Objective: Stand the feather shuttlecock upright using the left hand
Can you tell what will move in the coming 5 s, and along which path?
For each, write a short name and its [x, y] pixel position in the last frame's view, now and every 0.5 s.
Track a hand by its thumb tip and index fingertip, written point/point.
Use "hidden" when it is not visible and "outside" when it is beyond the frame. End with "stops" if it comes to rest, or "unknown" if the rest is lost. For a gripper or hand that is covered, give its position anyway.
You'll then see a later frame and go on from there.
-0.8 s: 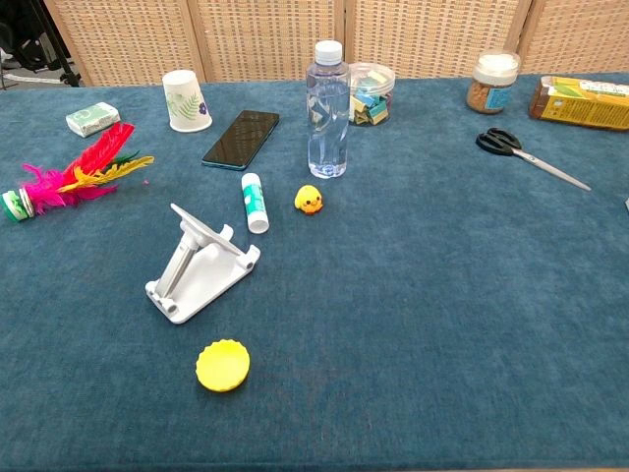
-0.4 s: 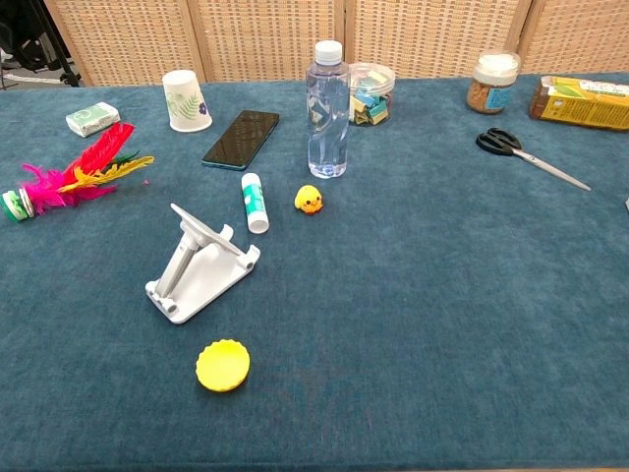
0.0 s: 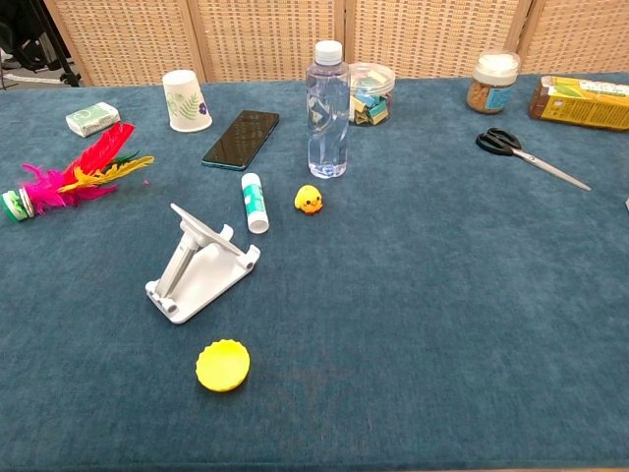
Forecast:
colorful feather shuttlecock: [77, 177] [77, 177] [77, 177] [77, 177] [77, 177] [77, 177] [77, 177] [77, 177] [77, 176] [88, 169] [130, 146]
left robot hand: outside outside outside [27, 148]/[32, 126] [57, 154]/[62, 134] [99, 163]/[104, 146] [134, 168]/[138, 153] [128, 169]/[131, 159] [128, 161]/[131, 156] [126, 143]/[129, 137] [121, 98]/[126, 91]

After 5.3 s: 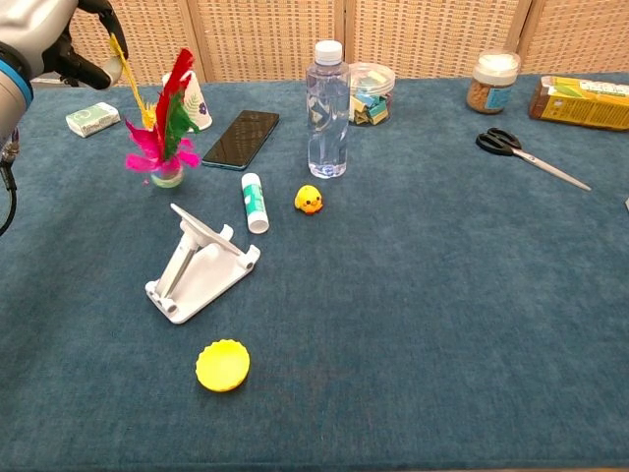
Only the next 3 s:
colorful feather shuttlecock: [163, 126] [141, 112] [116, 128] [115, 132] stops
left robot hand: [119, 61]/[125, 56] [81, 65]/[88, 56] [65, 75]/[70, 64] [68, 89]/[72, 72] [75, 87]/[80, 67] [73, 61]/[73, 27] outside

